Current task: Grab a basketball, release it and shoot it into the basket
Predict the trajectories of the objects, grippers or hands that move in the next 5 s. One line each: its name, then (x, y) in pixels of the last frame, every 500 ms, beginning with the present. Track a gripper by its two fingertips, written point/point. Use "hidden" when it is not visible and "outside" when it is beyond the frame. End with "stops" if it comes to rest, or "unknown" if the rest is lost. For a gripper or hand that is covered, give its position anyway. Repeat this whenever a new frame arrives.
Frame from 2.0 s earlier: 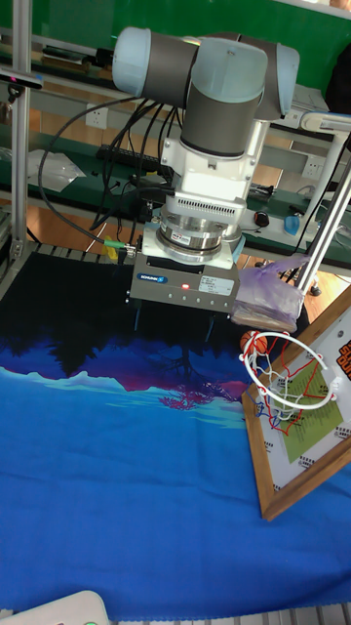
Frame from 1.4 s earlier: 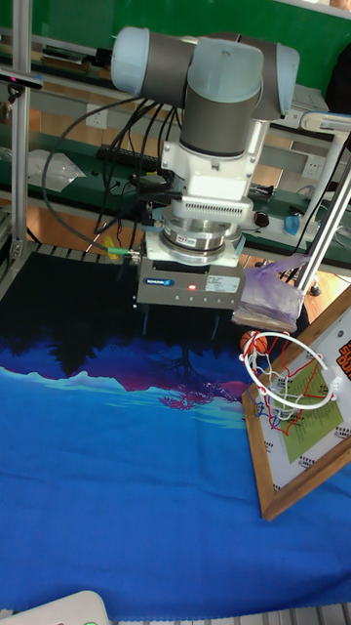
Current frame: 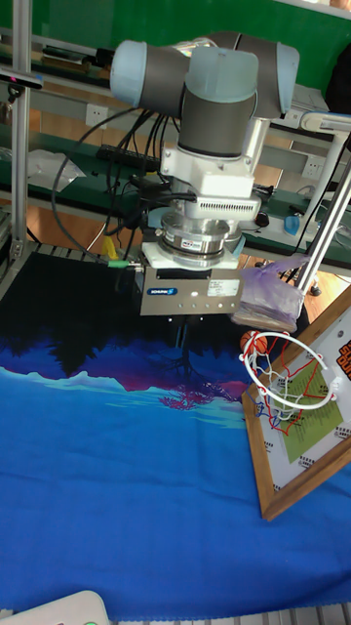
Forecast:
two-finger parallel gripper: (177, 347)/(182, 347) (171, 329)/(176, 329) (166, 311)/(171, 311) (183, 314)/(188, 314) (206, 322)/(210, 322) (220, 326)/(225, 326) (225, 326)/(229, 326) (231, 327)/(235, 326) (243, 333)/(249, 332) (255, 339)/(263, 338) (245, 344)/(268, 339)

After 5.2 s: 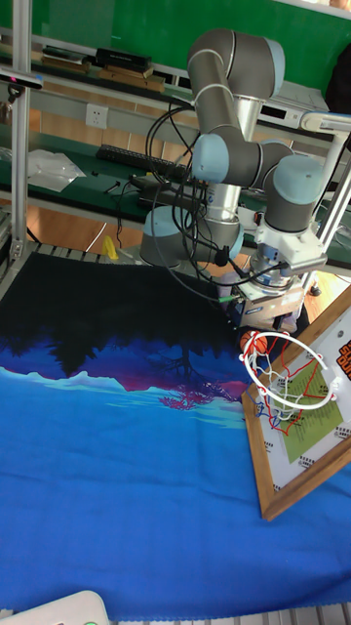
small orange basketball: (253, 344) (253, 344) (253, 344) (253, 344) (254, 344) (254, 344) (254, 344) (256, 343) (256, 335) (253, 318) (253, 307)
two-finger parallel gripper: (241, 347)/(270, 339) (233, 350)/(272, 340) (235, 348)/(272, 339) (236, 349)/(270, 341) (238, 350)/(267, 343) (241, 349)/(265, 343) (241, 348)/(265, 343) (243, 346)/(267, 342) (243, 338)/(268, 334) (238, 321)/(265, 316) (237, 311)/(266, 305)

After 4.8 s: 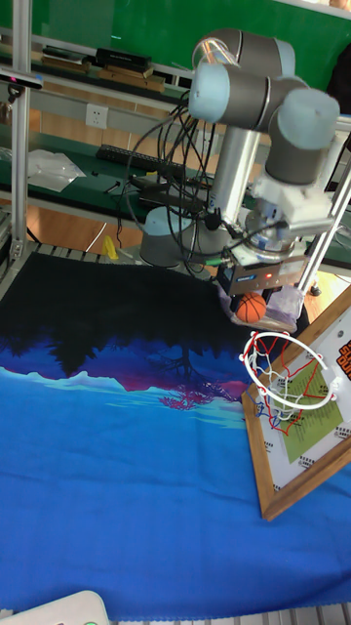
small orange basketball: (251, 308) (256, 307) (250, 309) (242, 311) (247, 306) (254, 299) (277, 303) (299, 316) (305, 330) (311, 344) (309, 345)
two-finger parallel gripper: (235, 311)/(264, 305) (240, 310)/(270, 304) (233, 310)/(265, 307) (225, 310)/(258, 311) (231, 304)/(263, 305) (237, 298)/(270, 298) (259, 303)/(292, 302) (280, 316)/(315, 315) (286, 330)/(321, 329) (291, 344)/(327, 343) (289, 345)/(324, 343)

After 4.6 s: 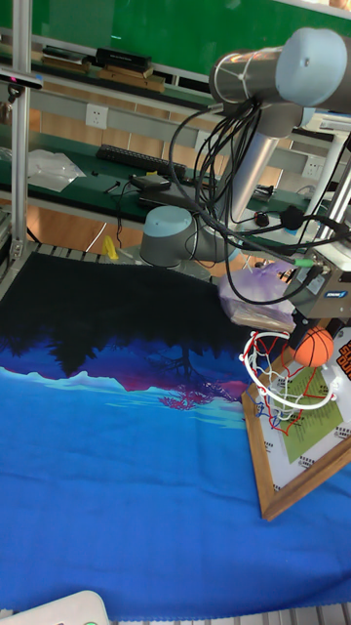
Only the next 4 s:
small orange basketball: (313, 347) (308, 344) (303, 342) (240, 347) (177, 352) (115, 356) hidden hidden hidden
two-finger parallel gripper: (292, 347)/(328, 345) (288, 345)/(323, 342) (285, 343)/(318, 339) (288, 341)/(311, 338) (291, 338)/(305, 336) (295, 336)/(299, 335) (256, 325)/(260, 324) (231, 319)/(236, 319) (225, 326)/(230, 325)

